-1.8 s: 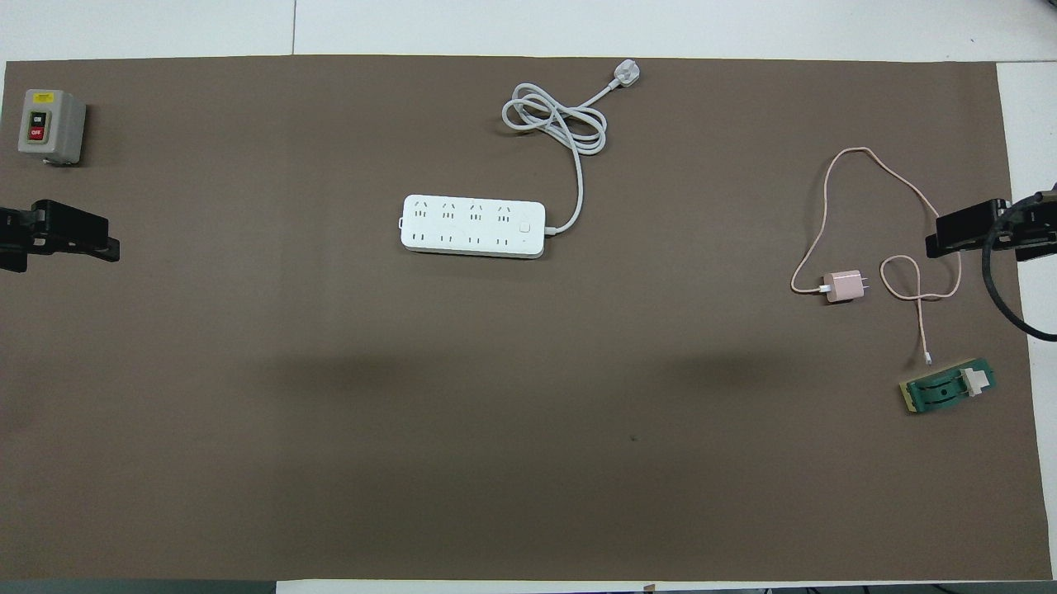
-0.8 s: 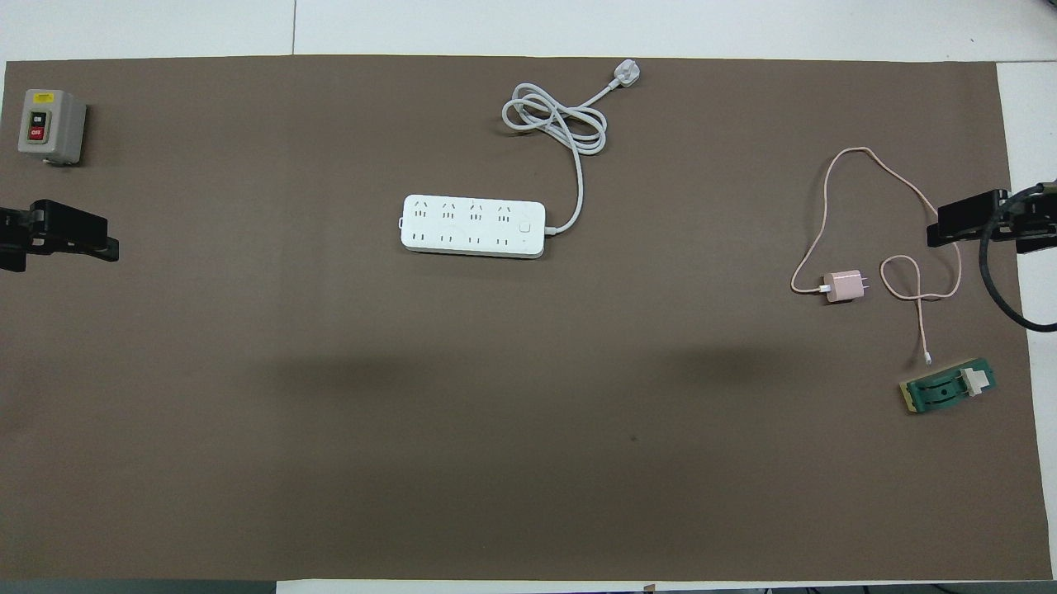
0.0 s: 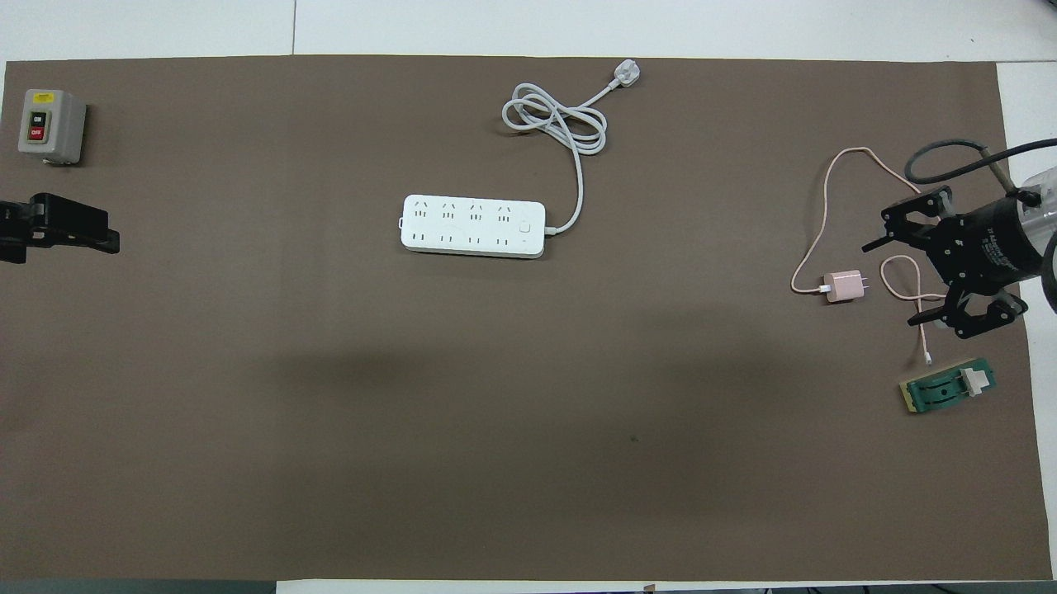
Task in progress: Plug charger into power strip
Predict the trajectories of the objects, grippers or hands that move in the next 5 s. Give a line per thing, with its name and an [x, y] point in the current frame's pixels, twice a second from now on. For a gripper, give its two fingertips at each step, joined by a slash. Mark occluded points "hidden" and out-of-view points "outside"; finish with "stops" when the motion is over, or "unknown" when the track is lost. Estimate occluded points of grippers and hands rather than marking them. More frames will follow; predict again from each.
pink charger with cable: [844, 285] [844, 285] [844, 285] [844, 285] [844, 285] [844, 285] [844, 287] [844, 294] [837, 283] [802, 250] [721, 236]
robot's left gripper: [108, 243]/[19, 253] [152, 226]/[73, 237] [175, 209]/[105, 225] [229, 185]/[187, 211] [250, 158]/[256, 192] [298, 177]/[315, 198] [385, 204]/[398, 217] [436, 208]/[446, 221] [457, 204]/[466, 218] [473, 208]/[482, 222] [477, 207]/[486, 221]
robot's right gripper: [912, 316]/[869, 249] [870, 291]/[847, 224] [871, 299]/[852, 238] [866, 317]/[845, 260] [861, 318]/[844, 261] [861, 315]/[844, 261] [860, 316]/[843, 262] [847, 306]/[838, 279] [841, 297]/[832, 269] [803, 266]/[794, 234] [725, 254]/[715, 219]

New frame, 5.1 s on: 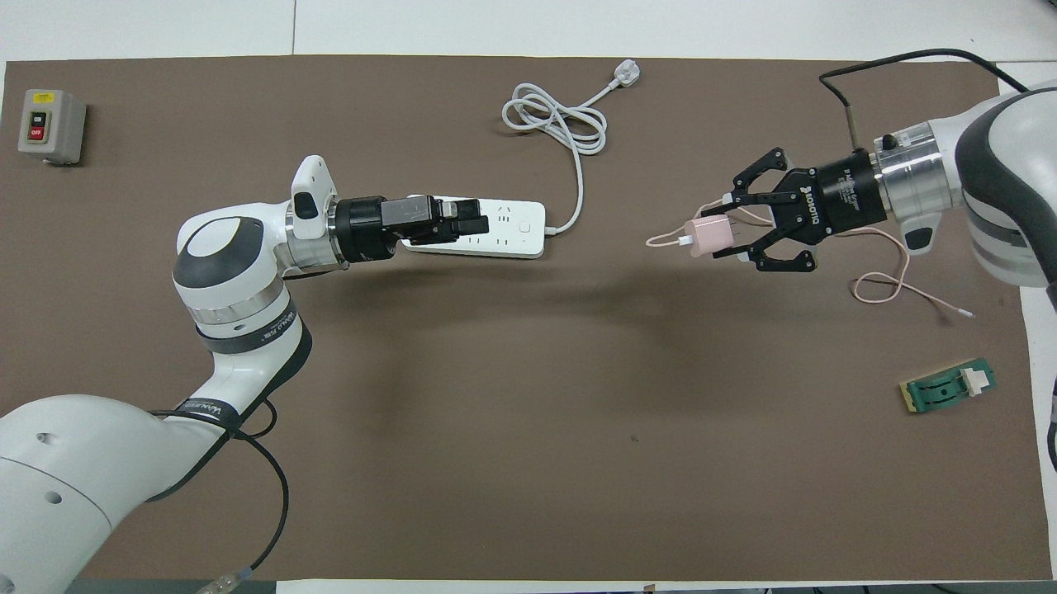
pink charger with cable: [710, 234] [638, 233] [609, 223] [550, 222] [517, 232] [518, 246] stops
robot's left gripper: [476, 207]/[485, 221] [472, 206]/[481, 220] [476, 204]/[484, 218] [500, 204]/[505, 220] [498, 202]/[502, 218] [504, 205]/[506, 218] [500, 199]/[497, 212] [503, 218]/[495, 228] [517, 232]/[504, 241] stops
robot's right gripper: [711, 253]/[701, 218] [636, 250]/[627, 214] [609, 242]/[607, 207] [523, 242]/[525, 206] [516, 251]/[517, 217] [521, 266]/[519, 232] stops

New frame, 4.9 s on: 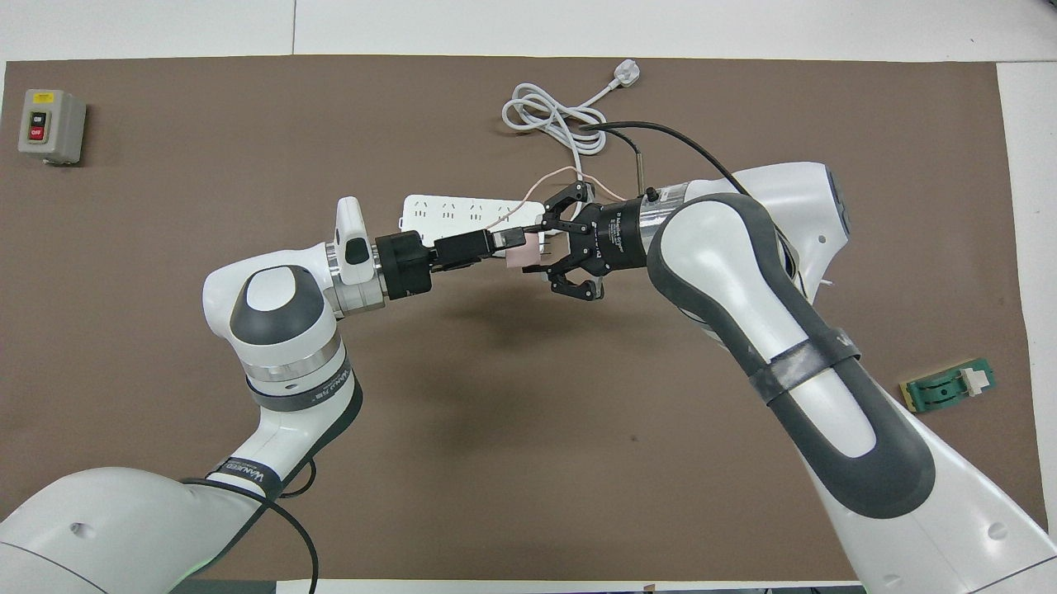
pink charger with cable: [522, 251] [522, 251] [522, 251] [522, 251] [522, 251] [523, 251] [525, 252] [525, 253] [523, 251] [501, 227] [450, 191]
robot's left gripper: [520, 232]/[506, 241] [522, 235]/[509, 243] [517, 236]/[505, 241] [517, 237]/[506, 241] [517, 237]/[507, 240] [519, 237]/[510, 240] [520, 241]/[515, 243] [520, 242]/[515, 244] [519, 244]/[514, 247] [498, 219]/[494, 223] [442, 179]/[436, 187]
robot's right gripper: [527, 267]/[523, 233] [527, 267]/[524, 233] [527, 267]/[524, 233] [527, 267]/[524, 233] [527, 267]/[524, 233] [528, 267]/[525, 233] [529, 268]/[526, 235] [529, 269]/[525, 236] [536, 282]/[530, 218] [560, 276]/[548, 208] [650, 247]/[625, 180]

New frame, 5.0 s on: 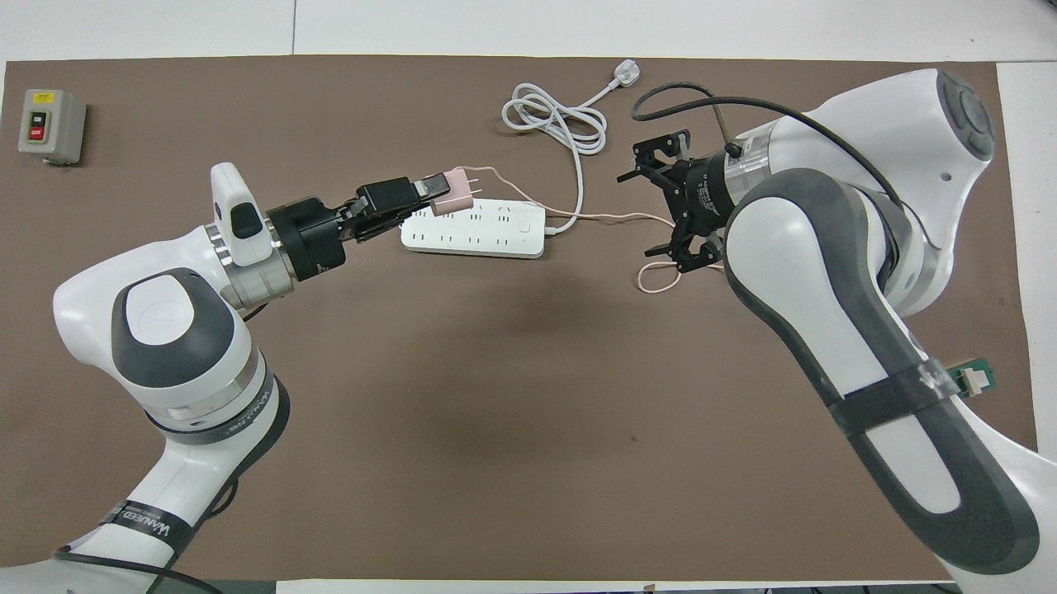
pink charger with cable: [451, 191] [334, 203] [224, 216] [201, 228] [180, 232] [168, 218] [173, 207] [172, 202] [192, 194] [283, 196] [319, 241]
robot's left gripper: [442, 179]/[436, 187] [340, 171]/[329, 183] [215, 197]/[195, 215] [194, 224]/[175, 244] [174, 213]/[154, 232] [159, 200]/[145, 224] [169, 191]/[160, 217] [161, 187]/[155, 213] [178, 181]/[175, 207] [286, 186]/[287, 210] [291, 219]/[289, 242]
robot's right gripper: [649, 247]/[624, 180] [736, 217]/[688, 166] [816, 202]/[752, 163] [877, 244]/[802, 218] [963, 278]/[882, 264] [974, 292]/[889, 282] [976, 278]/[893, 274] [999, 271]/[916, 270] [1000, 273]/[917, 267] [1009, 266]/[924, 260] [1022, 255]/[935, 251]

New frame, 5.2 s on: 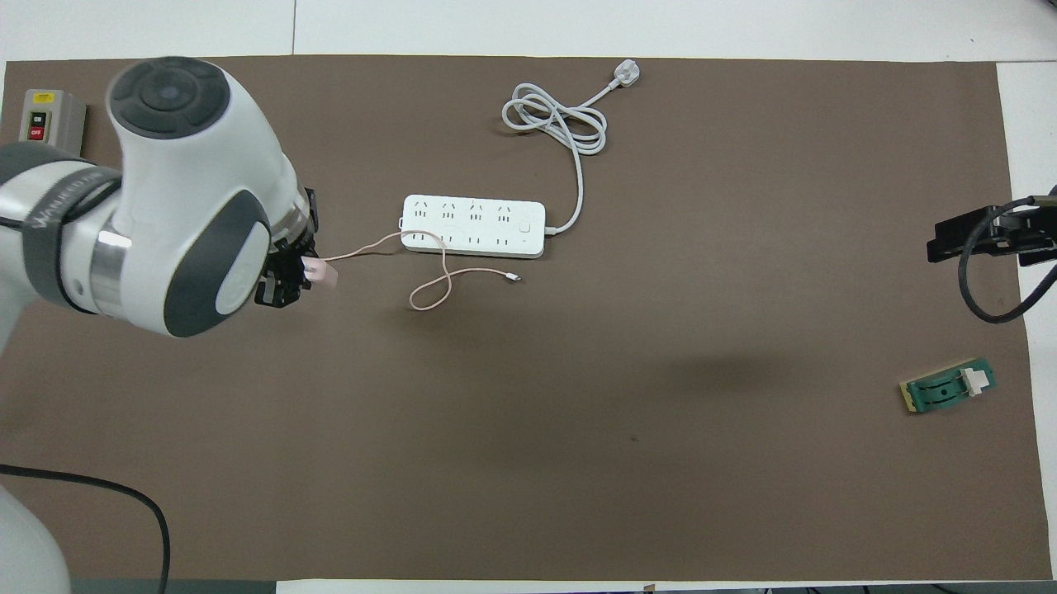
pink charger with cable: [317, 271] [331, 410] [320, 487] [318, 379] [354, 264] [387, 215] [406, 209] [414, 217] stops
robot's left gripper: [309, 260]/[302, 283] [315, 395]/[300, 419] [319, 487]/[299, 513] [302, 361]/[287, 385] [351, 249]/[341, 271] [380, 197]/[375, 218] [395, 196]/[392, 216] [405, 203]/[401, 223] [404, 212]/[401, 232] stops

